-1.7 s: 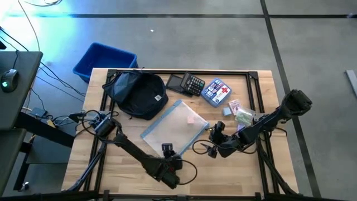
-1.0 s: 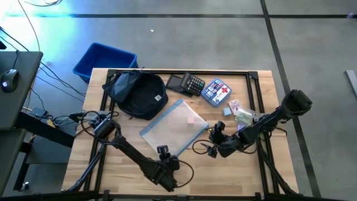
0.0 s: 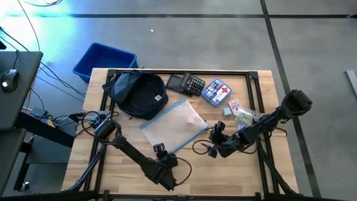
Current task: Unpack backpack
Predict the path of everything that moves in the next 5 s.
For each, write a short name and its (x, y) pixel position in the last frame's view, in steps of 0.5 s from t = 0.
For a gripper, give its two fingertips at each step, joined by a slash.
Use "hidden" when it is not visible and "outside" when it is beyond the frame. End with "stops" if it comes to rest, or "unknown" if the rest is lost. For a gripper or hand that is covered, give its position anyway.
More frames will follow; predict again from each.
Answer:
translucent zip pouch with blue trim: (174, 127) (174, 125) (173, 123) (180, 130) (185, 135) (182, 133) (176, 140) (174, 149) (175, 159) (174, 161) (175, 162)
small pink block: (191, 119) (191, 119) (191, 118) (198, 130) (204, 138) (202, 134) (193, 135) hidden hidden hidden hidden
robot's left gripper: (169, 153)/(170, 158) (166, 149)/(167, 153) (161, 143)/(162, 145) (167, 151)/(167, 151) (167, 148)/(167, 148) (166, 150)/(166, 150) (169, 156)/(170, 159) (171, 139)/(171, 139) (185, 142)/(185, 142) stops
robot's right gripper: (201, 143)/(205, 130) (201, 143)/(205, 130) (201, 143)/(205, 130) (201, 151)/(202, 136) (201, 160)/(199, 146) (206, 148)/(206, 142) (201, 151)/(201, 151) (198, 158)/(198, 158) (198, 159)/(198, 159) (196, 154)/(196, 154) (196, 151)/(196, 151)

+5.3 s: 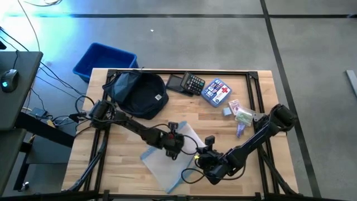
translucent zip pouch with blue trim: (173, 156) (176, 161) (173, 148) (175, 150) (176, 152) (177, 152) (178, 152) (178, 150) (176, 149) (174, 149) (172, 149)
robot's left gripper: (180, 138)/(180, 138) (184, 151)/(184, 151) (180, 140)/(180, 140) (182, 146)/(182, 146) (180, 141)/(180, 141) (181, 141)/(181, 141) (183, 142)/(183, 142) (180, 139)/(180, 139) (174, 137)/(174, 137) (175, 138)/(175, 138) (175, 150)/(175, 150)
robot's right gripper: (196, 148)/(196, 148) (195, 144)/(195, 144) (194, 141)/(194, 141) (189, 141)/(191, 136) (201, 163)/(201, 152) (199, 156)/(200, 147) (193, 155)/(194, 144) (194, 155)/(194, 147) (205, 157)/(206, 148) (209, 119)/(215, 113) (200, 110)/(210, 102)

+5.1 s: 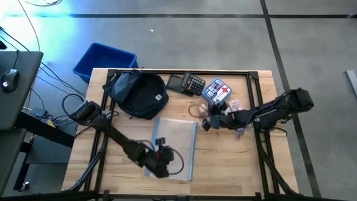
translucent zip pouch with blue trim: (172, 149) (167, 138) (162, 137) (163, 138) (160, 136) (157, 135) stops
black calculator: (192, 84) (192, 84) (192, 84) (192, 84) (192, 84) (192, 84) (192, 84) (192, 84) (192, 83) (190, 82) (184, 94)
black calculator cover: (180, 85) (180, 85) (180, 85) (180, 85) (180, 85) (180, 85) (180, 85) (180, 85) (179, 86) (177, 87) (172, 98)
robot's left gripper: (173, 157)/(173, 157) (151, 148)/(151, 148) (160, 149)/(160, 149) (180, 151)/(181, 157) (174, 134)/(175, 140) (168, 134)/(168, 134) (163, 131)/(163, 131) stops
robot's right gripper: (200, 116)/(208, 107) (190, 158)/(193, 147) (191, 152)/(195, 140) (195, 150)/(199, 139) (195, 150)/(200, 139) (197, 148)/(202, 136) (187, 115)/(193, 104) (176, 93)/(183, 85) (181, 89)/(188, 83) (184, 89)/(185, 88) (180, 100)/(180, 100)

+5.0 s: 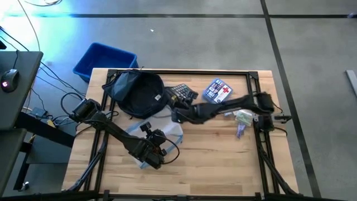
black calculator: (184, 94) (191, 137) (181, 147) (166, 142) (160, 140) (158, 140) stops
robot's left gripper: (162, 132)/(162, 132) (162, 134)/(162, 134) (165, 134)/(165, 134) (169, 138)/(169, 138) stops
robot's right gripper: (180, 100)/(180, 100) (191, 140)/(192, 139) (186, 166)/(186, 165) (170, 146)/(170, 144) (170, 153)/(169, 147) (168, 154)/(168, 153) (160, 152)/(160, 152) (179, 157)/(179, 157) (205, 126)/(205, 125) (196, 115)/(202, 105) (197, 116)/(200, 111)

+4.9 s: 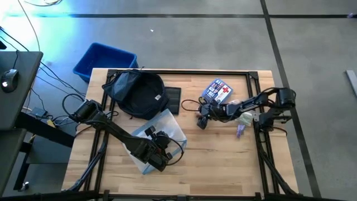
translucent zip pouch with blue trim: (155, 141) (158, 139) (161, 141) (163, 147) (166, 149) (167, 149) (168, 149) (167, 149) (167, 148) (163, 150) (160, 152)
small pink block: (200, 109) (192, 143) hidden hidden hidden hidden hidden hidden hidden hidden hidden
robot's left gripper: (168, 138)/(168, 138) (169, 135)/(169, 135) (177, 134)/(177, 134) (173, 134)/(173, 134) (180, 137)/(180, 137) (182, 143)/(182, 143) (182, 144)/(182, 144) (180, 143)/(180, 143) (180, 142)/(180, 142) (179, 147)/(179, 147) (177, 147)/(177, 147)
robot's right gripper: (197, 116)/(200, 110) (195, 147)/(196, 141) (176, 142)/(178, 136) (170, 134)/(175, 122) (180, 162)/(181, 150) (188, 163)/(188, 152) (184, 162)/(185, 152) (182, 161)/(186, 152) (182, 156)/(185, 150) (176, 147)/(179, 141) (172, 147)/(178, 133)

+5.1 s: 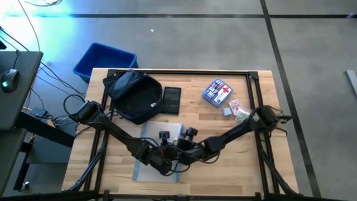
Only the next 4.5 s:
translucent zip pouch with blue trim: (159, 152) (159, 152) (160, 152) (165, 151) (173, 149) (171, 146) (165, 144) stops
small pink block: hidden hidden hidden (175, 136) hidden hidden (174, 124) stops
black calculator: hidden (159, 145) (160, 145) (163, 145) (171, 144) (170, 142) (167, 138) stops
robot's left gripper: (177, 147)/(177, 147) (177, 147)/(177, 147) (156, 150)/(156, 150) (148, 147)/(148, 147) (163, 146)/(163, 146) (164, 146)/(164, 146) (152, 138)/(152, 138) (144, 135)/(144, 135) (158, 152)/(158, 152) (159, 152)/(159, 152)
robot's right gripper: (175, 149)/(180, 134) (185, 152)/(190, 140) (187, 149)/(191, 142) (182, 161)/(183, 153) (173, 155)/(175, 146) (168, 152)/(172, 139) (177, 151)/(180, 139) (213, 127)/(220, 117) (221, 115)/(230, 109) (221, 115)/(229, 110)

